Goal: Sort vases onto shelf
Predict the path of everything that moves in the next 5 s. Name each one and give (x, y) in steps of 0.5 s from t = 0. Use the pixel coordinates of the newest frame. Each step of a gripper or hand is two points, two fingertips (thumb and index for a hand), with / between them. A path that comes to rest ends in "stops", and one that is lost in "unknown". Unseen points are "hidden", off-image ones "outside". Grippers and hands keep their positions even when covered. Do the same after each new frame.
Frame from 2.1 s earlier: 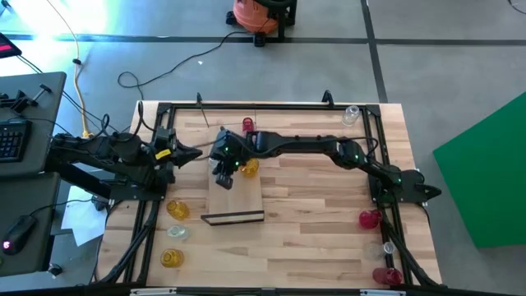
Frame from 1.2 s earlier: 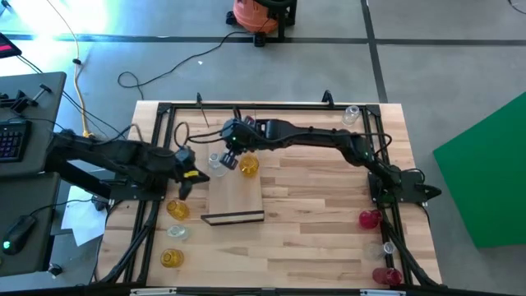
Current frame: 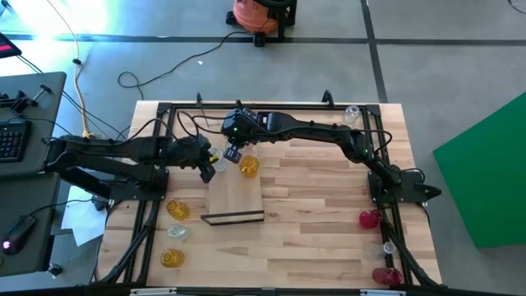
clear ribbed glass vase: (218, 161) (217, 156) (217, 155) (216, 153) stops
robot's left gripper: (218, 159)/(218, 159) (217, 154)/(217, 154) (215, 155)/(215, 155) (220, 156)/(220, 156) (218, 150)/(218, 150) (219, 150)/(219, 150) (217, 139)/(217, 139) (211, 132)/(211, 132) (215, 128)/(215, 128) (224, 117)/(224, 117) (225, 120)/(225, 120)
robot's right gripper: (228, 137)/(228, 137) (228, 137)/(228, 137) (229, 138)/(229, 138) (229, 138)/(229, 138) (229, 138)/(229, 138) (229, 139)/(229, 139) (230, 133)/(230, 133) (223, 136)/(223, 136) (226, 123)/(226, 123) (233, 109)/(233, 109) (246, 100)/(246, 100)

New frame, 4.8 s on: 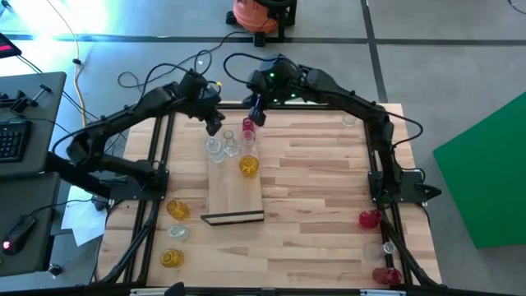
robot's left gripper: (224, 118)/(224, 118) (226, 122)/(226, 122) (229, 128)/(229, 128) (230, 133)/(230, 133) (230, 133)/(230, 133) (224, 116)/(224, 116) (198, 107)/(198, 107) (186, 113)/(186, 113) (177, 130)/(177, 130) (171, 133)/(171, 133) (171, 133)/(171, 133)
robot's right gripper: (243, 104)/(243, 104) (246, 100)/(246, 100) (246, 101)/(246, 101) (245, 102)/(245, 102) (244, 105)/(244, 105) (244, 109)/(244, 109) (246, 141)/(246, 141) (279, 188)/(279, 188) (297, 229)/(297, 229) (344, 285)/(344, 285) outside

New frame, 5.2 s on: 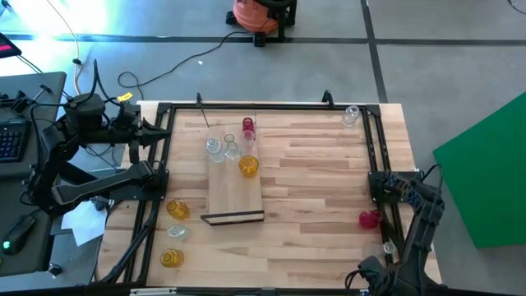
tall pink vase: hidden hidden (387, 276) (387, 276) (387, 276) (387, 276) (385, 276) hidden hidden hidden (316, 240)
robot's right gripper: (385, 294)/(385, 294) (386, 289)/(386, 288) (389, 279)/(399, 275) (389, 281)/(398, 276) (386, 284)/(394, 279) (387, 283)/(393, 279) (390, 285)/(390, 284) (369, 284)/(369, 284) (367, 279)/(367, 279) (351, 270)/(351, 270) (319, 250)/(319, 250)

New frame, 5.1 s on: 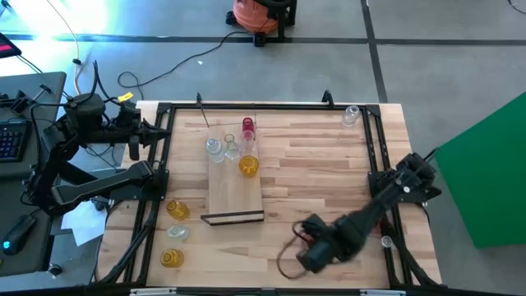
tall pink vase: (316, 240) (307, 214) (298, 187) (289, 160) (272, 148) (256, 136) (246, 110) (233, 109) (229, 110) (231, 113) (238, 109)
robot's left gripper: (171, 133)/(171, 133) (170, 141)/(170, 141) (162, 146)/(162, 146) (159, 151)/(159, 151) (157, 153)/(157, 153) (169, 143)/(169, 143) (191, 128)/(191, 128) (206, 116)/(206, 116) (221, 118)/(221, 118) (219, 116)/(219, 116) (214, 112)/(214, 112)
robot's right gripper: (315, 247)/(315, 247) (296, 216)/(296, 216) (291, 194)/(291, 194) (287, 178)/(287, 178) (276, 171)/(276, 171) (267, 136)/(267, 136) (260, 106)/(260, 106) (244, 103)/(244, 103) (241, 104)/(241, 104) (241, 107)/(241, 107) (242, 100)/(242, 100)

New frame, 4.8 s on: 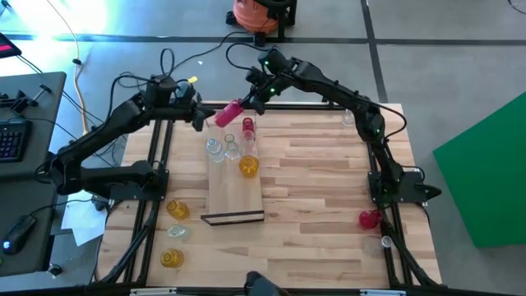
tall pink vase: (230, 113) (251, 104) (271, 113) (292, 121) (309, 121) (325, 115) (330, 119) (334, 129) (338, 139) (338, 140) hidden
robot's left gripper: (215, 112)/(215, 112) (214, 112)/(214, 112) (214, 112)/(214, 112) (214, 113)/(214, 113) (214, 113)/(214, 113) (211, 114)/(211, 114) (208, 116)/(208, 116) (208, 116)/(208, 116) (210, 122)/(210, 122) (211, 131)/(211, 131) (210, 131)/(210, 131)
robot's right gripper: (240, 106)/(240, 106) (257, 96)/(257, 96) (273, 105)/(273, 105) (270, 118)/(270, 118) (287, 120)/(287, 120) (304, 126)/(304, 126) (312, 124)/(312, 122) (315, 120)/(316, 113) (309, 126)/(312, 119) (294, 147)/(301, 141) (319, 155)/(323, 149)

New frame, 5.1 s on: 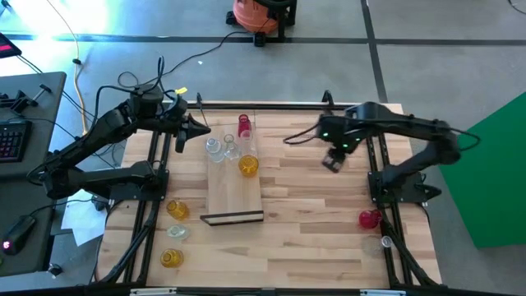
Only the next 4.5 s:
tall pink vase: hidden (333, 128) (333, 127) (333, 125) (333, 124) (336, 125) (336, 126) (338, 128) (333, 127) (314, 122)
operator's hand: outside outside (358, 294)/(366, 282) (352, 292)/(359, 278) (342, 288)/(347, 270) (344, 286)/(349, 269) (344, 286)/(349, 268) (344, 288)/(350, 272) (338, 288)/(343, 273) outside
robot's right gripper: (332, 157)/(336, 151) (343, 153)/(343, 147) (327, 126)/(326, 120) (333, 135)/(332, 128) (322, 130)/(319, 119) (324, 133)/(321, 122) (324, 136)/(322, 126) (325, 133)/(324, 128) (321, 133)/(320, 128) (298, 118)/(298, 113)

